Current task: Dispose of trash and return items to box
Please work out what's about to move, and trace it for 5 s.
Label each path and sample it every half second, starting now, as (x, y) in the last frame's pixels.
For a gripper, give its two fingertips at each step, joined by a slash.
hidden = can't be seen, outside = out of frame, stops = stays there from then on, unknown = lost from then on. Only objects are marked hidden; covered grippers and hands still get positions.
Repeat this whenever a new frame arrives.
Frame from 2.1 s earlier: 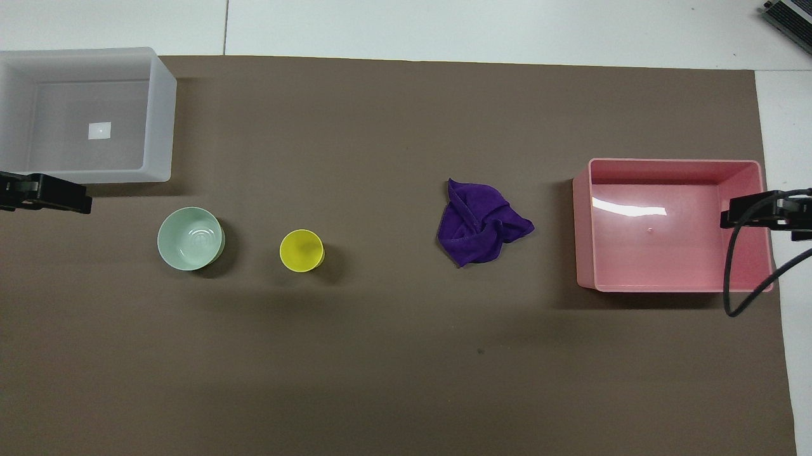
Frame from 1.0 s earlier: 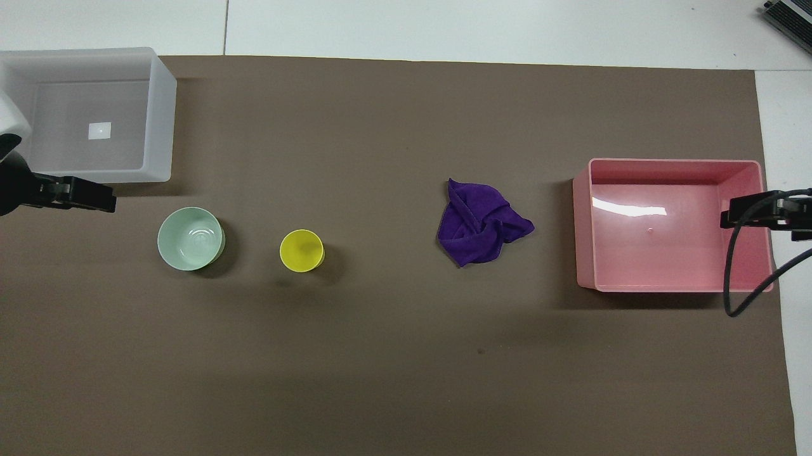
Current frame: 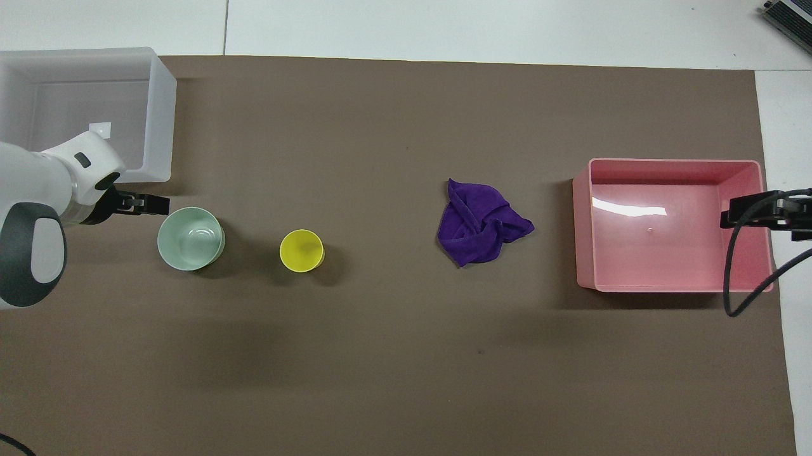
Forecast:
pale green bowl: (192, 238) (192, 238) (192, 238) (200, 226) (166, 193) (107, 136) (78, 102) (90, 94) (101, 103) stops
purple cloth: (481, 224) (481, 224) (481, 224) (481, 224) (481, 224) (481, 224) (482, 223) (497, 219) (549, 203) (645, 194) (657, 208)
robot's left gripper: (163, 207)/(113, 204) (184, 219)/(140, 216) (184, 227)/(171, 226) (170, 220)/(168, 220) (120, 181)/(118, 181) (64, 131)/(62, 131) (36, 102)/(34, 102) (65, 101)/(63, 101) (75, 109)/(73, 109) (89, 105)/(54, 111) (106, 113)/(57, 118)
robot's right gripper: (793, 236)/(726, 222) (787, 233)/(720, 220) (740, 211)/(675, 204) (629, 193)/(573, 195) (528, 205)/(479, 208) (514, 210)/(472, 217) (508, 217)/(476, 222) (502, 218)/(495, 219) (557, 200)/(549, 200) (673, 194)/(665, 194) (675, 211)/(668, 211)

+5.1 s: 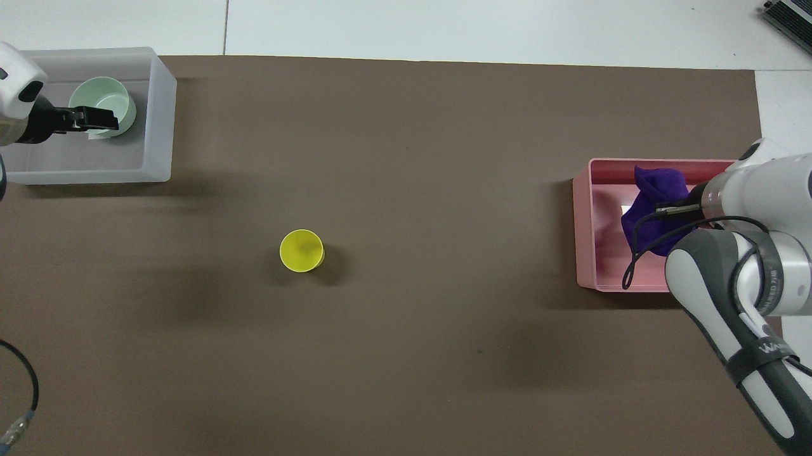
yellow cup: (302, 251) (302, 251) (302, 251) (302, 251) (302, 251) (298, 248) (257, 213) (158, 156) (90, 114) (89, 100) (92, 99)
purple cloth: (661, 213) (658, 224) (656, 228) stops
robot's left gripper: (115, 131)/(65, 134) (190, 179)/(139, 178) (273, 220)/(225, 219) (293, 243)/(252, 240) (290, 249)/(283, 249) (253, 223)/(252, 223) (157, 156)/(155, 156) (79, 130)/(78, 130) (58, 109)/(56, 109) (67, 104)/(66, 104) (73, 105)/(72, 105)
robot's right gripper: (672, 218)/(665, 219) (682, 230)/(652, 231) (684, 214)/(632, 208) (738, 208)/(677, 194) (791, 219)/(722, 200) (796, 225)/(725, 208) (790, 226)/(719, 210) stops

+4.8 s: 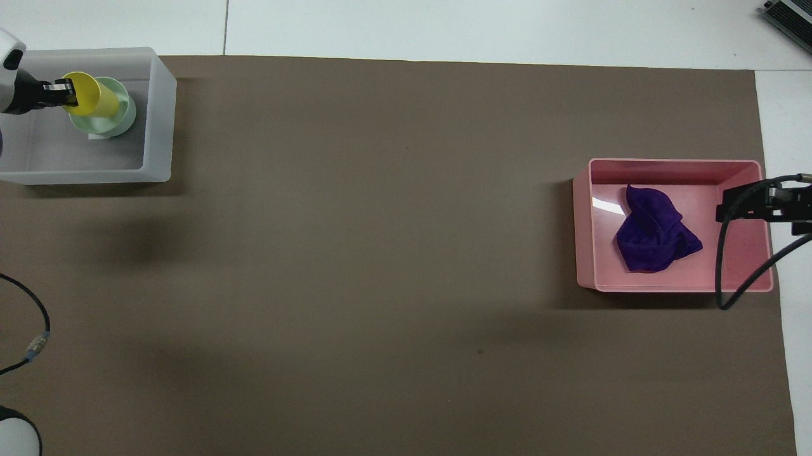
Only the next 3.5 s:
robot's left gripper: (69, 100)/(67, 100) (75, 109)/(71, 110) (80, 97)/(39, 105) (116, 142)/(61, 141) (129, 183)/(68, 175) (104, 216)/(36, 206) (85, 216)/(14, 206) (88, 220)/(18, 209)

